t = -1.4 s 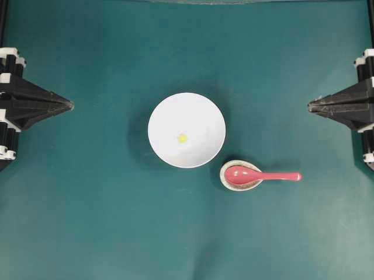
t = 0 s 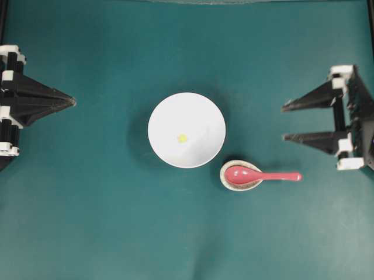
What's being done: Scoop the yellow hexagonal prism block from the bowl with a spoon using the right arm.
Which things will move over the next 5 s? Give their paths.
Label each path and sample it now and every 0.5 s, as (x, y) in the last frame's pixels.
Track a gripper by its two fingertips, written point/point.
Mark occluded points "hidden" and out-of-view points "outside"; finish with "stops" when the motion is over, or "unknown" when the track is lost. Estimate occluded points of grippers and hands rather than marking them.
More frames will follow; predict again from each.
red spoon: (258, 176) (258, 176) (258, 176) (258, 176) (258, 176) (258, 176) (258, 176) (258, 175) (258, 175) (255, 171) (245, 153)
robot's left gripper: (70, 93)/(70, 99) (74, 95)/(74, 100) (77, 96)/(77, 101) (81, 95)/(80, 101) (81, 95)/(81, 101) (81, 95)/(81, 101) (81, 95)/(81, 101) (81, 95)/(81, 101) (80, 95)/(80, 101) (80, 96)/(80, 102) (70, 97)/(69, 103)
robot's right gripper: (289, 143)/(286, 99) (280, 166)/(275, 127) (280, 184)/(276, 148) (280, 194)/(275, 159) (276, 192)/(273, 159) (275, 190)/(274, 157) (275, 188)/(273, 159) (275, 188)/(273, 160) (274, 182)/(273, 163) (275, 180)/(274, 160) (263, 160)/(262, 139)

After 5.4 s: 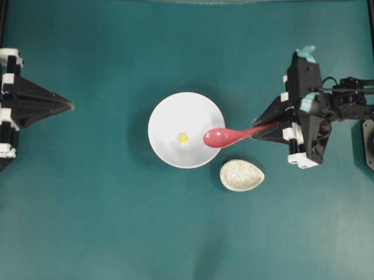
red spoon: (236, 135) (220, 131) (209, 129) (207, 131) (207, 132) (202, 134) (194, 132) (187, 129) (181, 125) (178, 122) (177, 119)
yellow hexagonal block: (182, 138) (182, 138) (182, 138) (182, 138) (182, 138) (179, 137) (173, 135) (167, 130) (162, 126) (160, 123) (159, 120)
robot's right gripper: (254, 140)/(254, 119) (240, 131)/(241, 111) (222, 131)/(222, 111) (222, 132)/(223, 114) (222, 135)/(224, 117) (217, 136)/(219, 118) (204, 133)/(206, 114) (196, 128)/(199, 109) (193, 125)/(196, 107) (192, 125)/(195, 106) (191, 122)/(194, 104)

